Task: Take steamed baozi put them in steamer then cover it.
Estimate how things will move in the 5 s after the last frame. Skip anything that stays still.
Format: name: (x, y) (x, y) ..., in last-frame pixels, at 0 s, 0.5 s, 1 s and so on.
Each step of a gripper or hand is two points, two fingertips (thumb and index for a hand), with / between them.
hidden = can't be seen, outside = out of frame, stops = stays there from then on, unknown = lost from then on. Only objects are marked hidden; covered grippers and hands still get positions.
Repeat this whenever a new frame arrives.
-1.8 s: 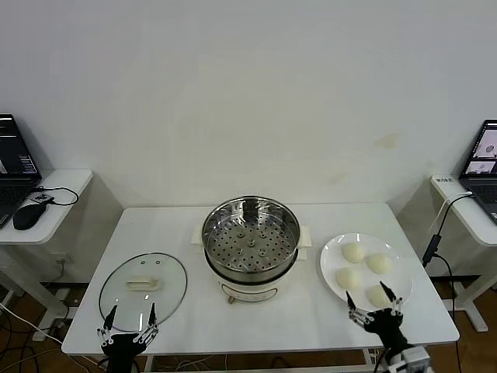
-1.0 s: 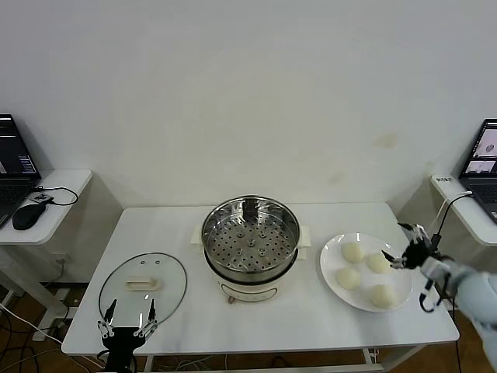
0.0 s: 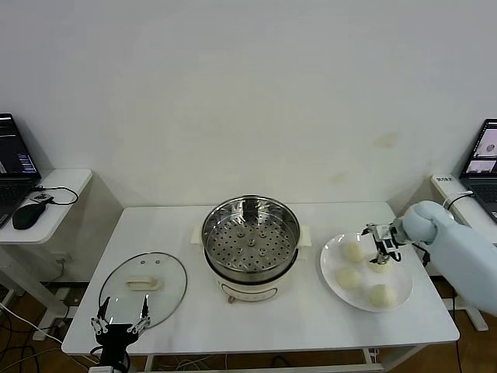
white baozi: (353, 252) (354, 252) (354, 251) (353, 250) (348, 230) (315, 199) (268, 196) (246, 211) (247, 219) stops
robot's left gripper: (108, 297)/(145, 297) (108, 295)/(144, 295) (108, 295)/(144, 295) (107, 294)/(143, 294) (106, 291)/(143, 290) (103, 290)/(140, 289) (97, 290)/(134, 288) (96, 292)/(133, 290) (96, 292)/(133, 289) (94, 290)/(131, 288) (98, 285)/(135, 284)
robot's right gripper: (361, 239)/(368, 264) (356, 242)/(362, 265) (356, 245)/(361, 262) (355, 243)/(360, 260) (350, 218)/(355, 235) (307, 179)/(313, 198) (253, 189)/(264, 206) (240, 208)/(256, 219) (242, 215)/(261, 224) (249, 200)/(271, 218) (309, 201)/(322, 229)

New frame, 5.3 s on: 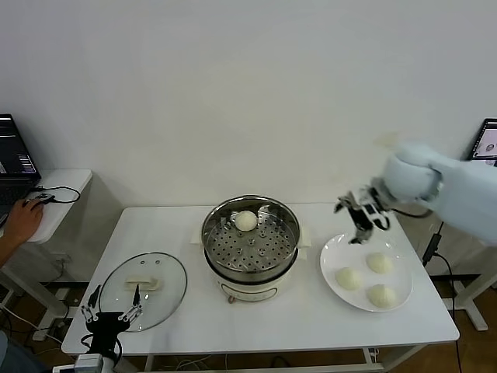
white baozi: (349, 278) (349, 278) (349, 278) (349, 278) (349, 277) (343, 248) (307, 226) (254, 218) (232, 229) (227, 235) (226, 236)
human hand: (12, 211)/(23, 200) (12, 211)/(23, 200) (9, 206)/(21, 196) (6, 200)/(18, 193) outside outside outside outside outside outside outside
robot's left gripper: (99, 285)/(136, 285) (95, 290)/(132, 290) (87, 293)/(125, 292) (86, 292)/(124, 291) (86, 292)/(124, 290) (91, 288)/(128, 287) (88, 287)/(126, 285) (79, 288)/(118, 285) stops
robot's right gripper: (346, 222)/(357, 252) (363, 251)/(372, 279) (352, 264)/(360, 291) (346, 269)/(353, 293) (346, 270)/(351, 289) (344, 237)/(349, 258) (301, 198)/(306, 220) (247, 207)/(253, 229) (230, 224)/(235, 243) (226, 230)/(229, 249) (230, 218)/(236, 245)

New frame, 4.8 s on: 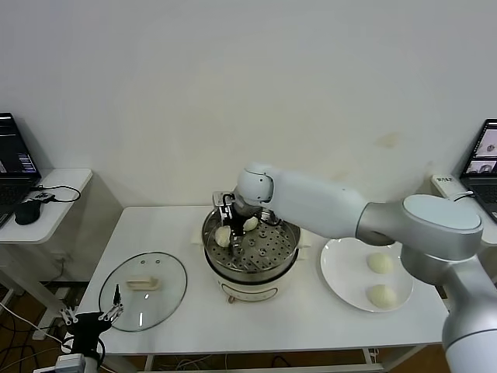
white baozi: (382, 296) (382, 296) (382, 296) (382, 296) (382, 296) (382, 296) (381, 295) (374, 274) (326, 227) (285, 211) (254, 239)
robot's left gripper: (77, 287)/(116, 284) (80, 284)/(118, 282) (84, 282)/(122, 281) (87, 288)/(125, 287) (80, 294)/(118, 293) (79, 293)/(118, 292) (79, 292)/(117, 291) (77, 291)/(115, 289) (71, 290)/(111, 288) (63, 291)/(104, 288) (61, 292)/(102, 288)
robot's right gripper: (226, 227)/(230, 250) (256, 204)/(266, 231) (333, 216)/(348, 245) (376, 260)/(390, 290) (380, 278)/(393, 307) (377, 286)/(387, 312) (377, 288)/(385, 308) (369, 263)/(376, 283) (332, 203)/(338, 224) (266, 206)/(278, 226) (240, 238)/(258, 253)

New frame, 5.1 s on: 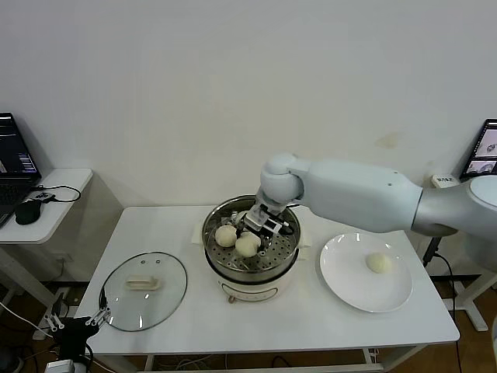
white baozi: (248, 245) (250, 252) (252, 257) stops
white baozi: (379, 263) (379, 263) (379, 263) (379, 263) (379, 263) (379, 263) (379, 263) (378, 262) (379, 260) (375, 245) (342, 212)
robot's left gripper: (61, 293)/(102, 288) (63, 294)/(104, 289) (61, 289)/(101, 285) (67, 284)/(106, 282) (79, 280)/(117, 280) (73, 285)/(112, 284) (73, 285)/(112, 284) (75, 285)/(113, 285) (74, 286)/(113, 285) (73, 283)/(112, 283) (77, 279)/(115, 279)
robot's right gripper: (239, 242)/(258, 256) (240, 254)/(264, 266) (242, 226)/(267, 245) (302, 204)/(317, 231) (363, 225)/(373, 253) (379, 245)/(387, 272) (375, 251)/(382, 276) (376, 253)/(381, 274) (377, 253)/(382, 270) (377, 241)/(381, 257) (338, 199)/(342, 217)

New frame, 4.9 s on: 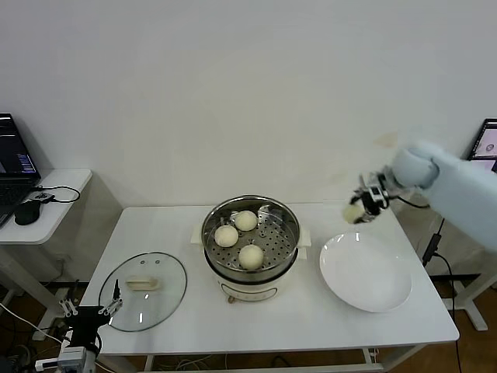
white baozi: (354, 213) (294, 210) (272, 221) (269, 234) stops
robot's left gripper: (76, 280)/(115, 279) (71, 281)/(111, 279) (64, 284)/(105, 282) (65, 282)/(105, 280) (69, 281)/(109, 279) (75, 280)/(114, 278) (74, 274)/(112, 276) (102, 276)/(122, 291) (125, 274)/(133, 292) (131, 265)/(137, 283) (136, 256)/(142, 273)
robot's right gripper: (350, 206)/(354, 224) (288, 195)/(291, 214) (269, 218)/(272, 236) (269, 224)/(271, 246) (277, 207)/(276, 235) (286, 183)/(270, 210) (357, 202)/(327, 215) (421, 249)/(387, 251) (442, 274)/(405, 273) (448, 287)/(411, 285) (448, 292)/(411, 290)

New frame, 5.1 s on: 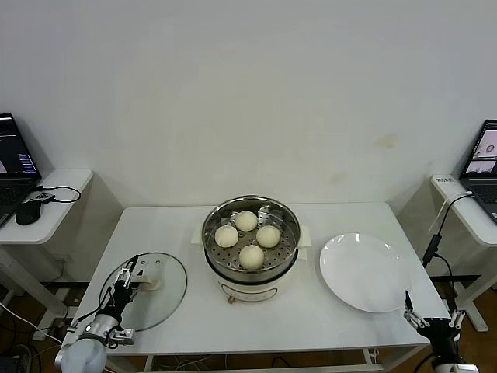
glass lid with cream handle: (143, 291) (141, 290) (130, 280) (133, 260) (170, 237) (211, 228) (244, 230) (251, 233) stops
robot's left gripper: (137, 255)/(142, 272) (138, 262)/(140, 268) (130, 257)/(131, 259) (109, 227)/(111, 229) (146, 203)/(147, 205) (206, 195)/(207, 197) (239, 197)/(239, 199) (249, 202)/(249, 204) (249, 203)/(249, 205) (249, 200)/(249, 208) (235, 198)/(241, 219)
robot's right gripper: (447, 292)/(410, 291) (441, 292)/(405, 291) (433, 290)/(397, 291) (422, 290)/(386, 293) (407, 292)/(372, 295) (393, 294)/(360, 299) (393, 296)/(360, 301) (392, 298)/(359, 303) (391, 299)/(359, 304) (389, 299)/(357, 305) (388, 303)/(355, 308)

